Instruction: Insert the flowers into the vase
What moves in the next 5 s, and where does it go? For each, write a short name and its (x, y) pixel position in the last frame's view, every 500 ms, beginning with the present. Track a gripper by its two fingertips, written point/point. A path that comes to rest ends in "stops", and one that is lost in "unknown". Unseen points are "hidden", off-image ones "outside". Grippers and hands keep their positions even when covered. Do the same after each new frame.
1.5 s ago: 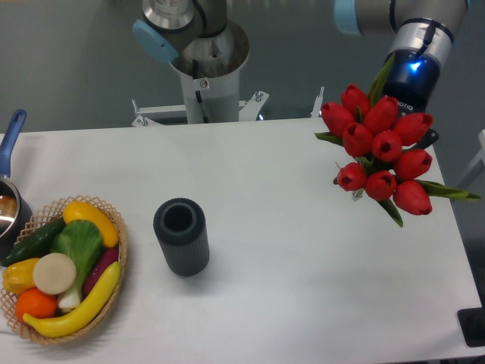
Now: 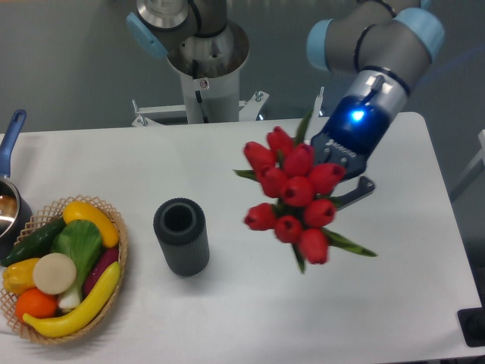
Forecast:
red tulip bouquet: (295, 195) (244, 165) (194, 134) (169, 137) (164, 159) (163, 177) (160, 192) (162, 205) (167, 210) (171, 215) (167, 212)
gripper: (304, 225)/(289, 215) (235, 197)/(224, 185) (188, 167)/(177, 155) (168, 177)/(158, 165) (171, 195)/(162, 183) (159, 202)/(151, 189) (165, 215)/(156, 204) (171, 223)/(163, 212) (175, 227)/(165, 214) (193, 234)/(170, 205) (200, 230)/(171, 194)

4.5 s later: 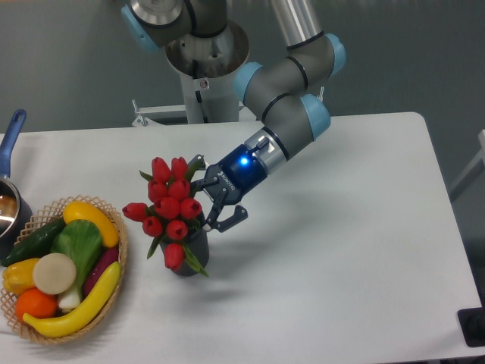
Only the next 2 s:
gripper: (193, 234)/(170, 205) (200, 230)/(171, 194) (243, 215)/(208, 186) (346, 171)/(299, 158) (401, 133)/(349, 121)

